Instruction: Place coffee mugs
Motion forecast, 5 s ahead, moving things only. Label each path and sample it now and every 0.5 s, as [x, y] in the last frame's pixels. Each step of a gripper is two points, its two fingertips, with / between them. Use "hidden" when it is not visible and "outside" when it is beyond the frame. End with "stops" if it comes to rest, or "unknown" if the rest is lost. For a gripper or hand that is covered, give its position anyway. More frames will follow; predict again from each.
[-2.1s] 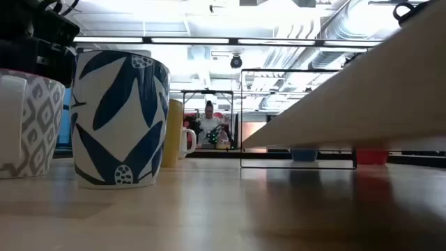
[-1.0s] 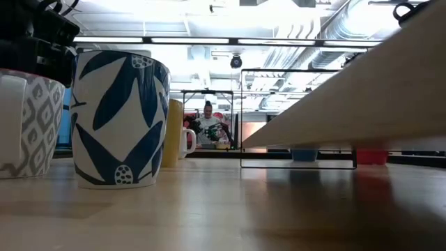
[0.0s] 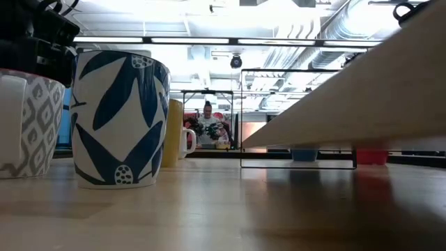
left gripper: [118, 75]/[117, 85] [118, 75]/[117, 85] [118, 75]/[117, 85] [118, 75]/[117, 85] [118, 74]/[117, 84] [118, 74]/[117, 84] [119, 54]/[120, 65] [120, 26]/[124, 38] stops
right gripper: [355, 77]/[358, 87] [355, 77]/[358, 87] [355, 77]/[358, 87] [355, 77]/[358, 87] [355, 77]/[358, 87] [356, 77]/[358, 87] [356, 77]/[359, 87] [356, 77]/[358, 87] [355, 76]/[357, 86] [355, 76]/[356, 86] [354, 66]/[353, 77]

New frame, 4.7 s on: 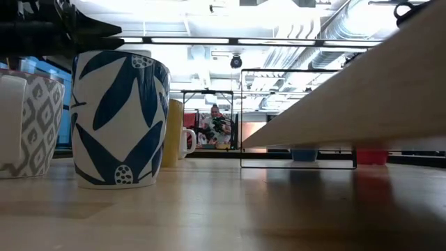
left gripper: [122, 29]/[125, 41] [122, 26]/[124, 38] [122, 23]/[124, 36] [130, 0]/[133, 7] [146, 3]/[148, 7] [152, 7]/[153, 17] [149, 8]/[151, 19] [147, 8]/[150, 20] stops
right gripper: [355, 75]/[356, 86] [353, 60]/[351, 71] [351, 45]/[346, 56] [348, 14]/[346, 25] [337, 8]/[339, 15] [320, 30]/[325, 34] [303, 71]/[310, 73] [289, 107]/[300, 107] [290, 119]/[305, 119] [292, 122]/[308, 122] [296, 120]/[309, 120]

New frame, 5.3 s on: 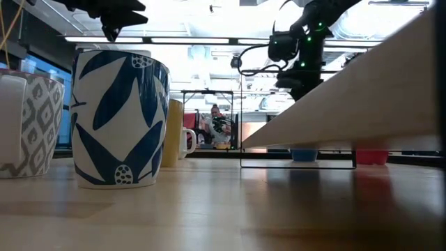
right gripper: [299, 113]/[307, 114] [298, 101]/[305, 102] [298, 89]/[303, 90] [298, 100]/[304, 101] [311, 108]/[318, 108] [316, 115]/[326, 115] [310, 124]/[323, 124] [308, 127]/[322, 127] [306, 126]/[319, 126] [298, 121]/[309, 121] [293, 114]/[302, 114]

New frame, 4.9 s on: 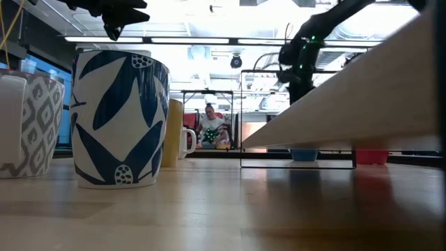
solid blue mug: [304, 143] [304, 143] [304, 143] [304, 143] [304, 143] [304, 143] [304, 143] [306, 143] [309, 143] [313, 129] [314, 94]
right gripper: [291, 116]/[300, 116] [302, 107]/[308, 106] [295, 95]/[300, 98] [308, 104]/[314, 105] [308, 111]/[317, 113] [307, 122]/[321, 124] [305, 125]/[321, 127] [309, 129]/[320, 130] [313, 132]/[319, 133] [313, 117]/[317, 118] [312, 79]/[317, 79]

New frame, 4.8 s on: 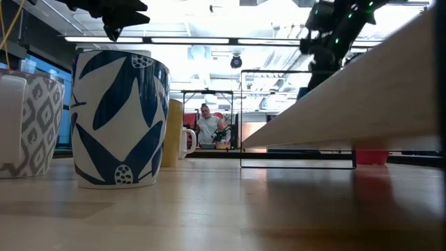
solid blue mug: [314, 109] [315, 70] [315, 31] [327, 37] [341, 54] [346, 74] [346, 91] [341, 102] stops
right gripper: [310, 96]/[315, 97] [314, 53]/[319, 53] [318, 11]/[324, 9] [326, 15]/[331, 12] [335, 30]/[340, 28] [333, 53]/[339, 51] [328, 76]/[333, 74] [321, 91]/[327, 89] [318, 93]/[324, 91] [320, 93]/[326, 90] [321, 92]/[328, 90]

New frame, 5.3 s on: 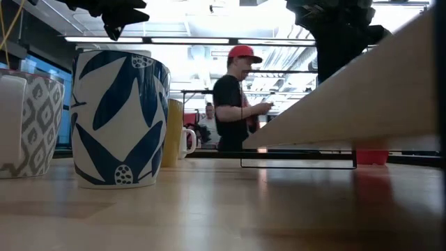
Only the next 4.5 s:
left gripper: [146, 4]/[149, 17] [146, 4]/[149, 17] [145, 3]/[149, 16] [144, 0]/[148, 11] [145, 0]/[148, 2] outside outside outside outside outside
right gripper: [321, 92]/[329, 90] [318, 85]/[334, 85] [313, 21]/[332, 14] outside [348, 0]/[351, 0] [356, 5]/[353, 11] [364, 12]/[355, 26] [359, 27]/[352, 38] [355, 44]/[349, 53] [349, 51]/[345, 60]

